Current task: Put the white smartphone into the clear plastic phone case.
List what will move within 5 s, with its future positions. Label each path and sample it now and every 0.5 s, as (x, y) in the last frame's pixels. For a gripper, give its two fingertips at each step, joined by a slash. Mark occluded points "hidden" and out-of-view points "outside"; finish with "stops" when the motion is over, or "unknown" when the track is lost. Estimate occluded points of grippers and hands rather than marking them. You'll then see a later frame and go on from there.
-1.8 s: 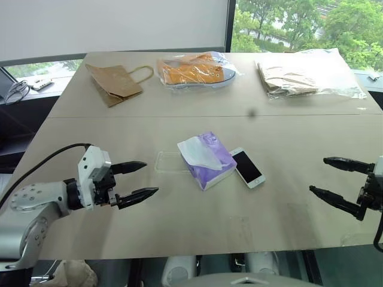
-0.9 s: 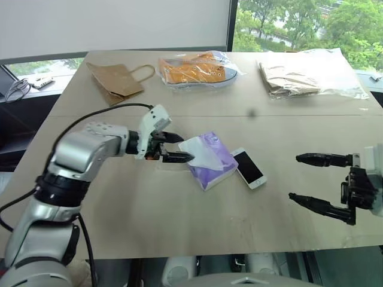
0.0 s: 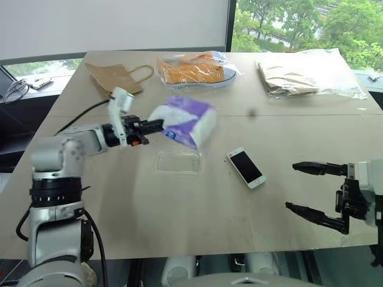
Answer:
purple tissue pack: (186, 121) (114, 131) (112, 133) stops
clear plastic phone case: (179, 163) (179, 163) (179, 163) (179, 163) (179, 163) (186, 165) (203, 170) (202, 176) (208, 176) (216, 173) (224, 171)
white smartphone: (247, 168) (247, 168) (247, 168) (247, 168) (247, 168) (247, 168) (247, 168) (247, 168) (249, 167) (253, 166) (257, 164)
left gripper: (163, 121)/(163, 127) (103, 141)/(106, 147) (133, 132)/(144, 142) (161, 133)/(176, 149) (175, 160)/(178, 177) (185, 170)/(185, 176) (202, 180)/(202, 183) (204, 184)/(204, 187) (210, 182)/(211, 187) (218, 177)/(219, 186) (226, 172)/(227, 185)
right gripper: (293, 166)/(285, 204) (282, 160)/(277, 197) (281, 146)/(271, 179) (280, 142)/(268, 171) (283, 160)/(272, 192) (289, 159)/(277, 190) (291, 154)/(277, 183) (290, 157)/(276, 186) stops

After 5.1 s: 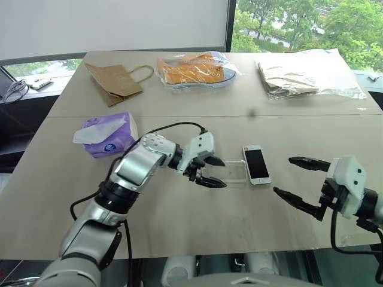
white smartphone: (257, 164) (257, 164) (257, 164) (260, 163) (260, 161) (252, 161) (241, 161) (232, 165) (233, 169) stops
left gripper: (225, 165)/(227, 186) (208, 154)/(213, 180) (196, 151)/(202, 183) (190, 155)/(196, 185) (189, 155)/(196, 186) (184, 157)/(193, 188) (178, 160)/(187, 189) (172, 164)/(183, 192) (173, 167)/(184, 195) stops
right gripper: (288, 159)/(273, 188) (279, 165)/(261, 187) (269, 170)/(249, 185) (274, 169)/(256, 181) (274, 161)/(257, 176) (263, 156)/(249, 173) (248, 153)/(240, 173) (235, 153)/(233, 177) (234, 157)/(234, 180) (234, 157)/(235, 180) (236, 155)/(236, 183)

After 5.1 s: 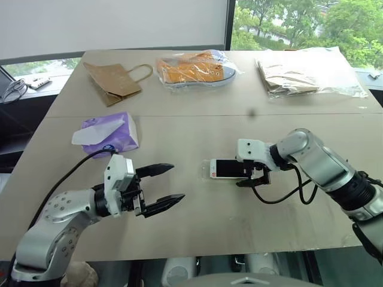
left gripper: (175, 166)/(186, 194) (176, 172)/(183, 191) (178, 178)/(181, 187) (178, 182)/(178, 185) (178, 182)/(178, 184) (179, 182)/(179, 184) (180, 181)/(181, 183) (183, 180)/(184, 182) (186, 179)/(186, 181) (193, 174)/(193, 176) (201, 169)/(201, 172)
right gripper: (236, 155)/(236, 184) (228, 159)/(228, 178) (220, 163)/(220, 172) (214, 166)/(214, 168) (212, 162)/(212, 164) (209, 157)/(209, 160) (213, 159)/(213, 161) (215, 164)/(215, 167) (216, 170)/(216, 172) (222, 154)/(222, 155) (265, 163)/(265, 164)

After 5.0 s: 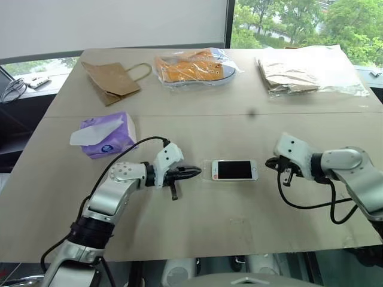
white smartphone: (235, 170) (237, 170) (234, 170) (234, 170) (233, 170) (231, 170) (229, 169) (227, 169) stops
left gripper: (201, 169)/(201, 172) (203, 171)/(203, 173) (205, 171)/(205, 173) (205, 171)/(205, 173) (205, 171)/(205, 173) (205, 171)/(205, 173) (205, 171)/(205, 173) (204, 171)/(204, 173) (202, 165)/(203, 167) (208, 159)/(208, 161) (220, 164)/(220, 166)
right gripper: (265, 163)/(265, 164) (259, 167)/(259, 169) (251, 169)/(251, 172) (250, 167)/(250, 169) (258, 165)/(258, 167) (255, 166)/(255, 167) (252, 166)/(252, 168) (249, 166)/(249, 168) (250, 164)/(250, 166) (253, 162)/(253, 164) (250, 163)/(250, 165)

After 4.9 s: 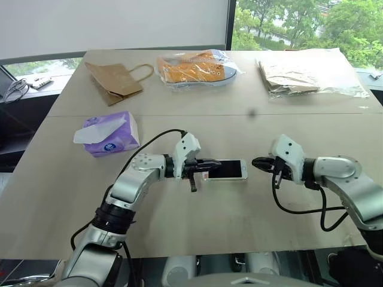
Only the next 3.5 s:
left gripper: (221, 163)/(221, 165) (218, 169)/(218, 171) (217, 170)/(217, 171) (217, 172)/(217, 174) (217, 173)/(217, 175) (217, 173)/(217, 175) stops
right gripper: (251, 161)/(251, 163) (242, 170)/(242, 172) (239, 173)/(239, 175) (238, 174)/(238, 176) (238, 176)/(238, 178) (237, 175)/(237, 177) (237, 170)/(237, 172) (236, 165)/(236, 168)

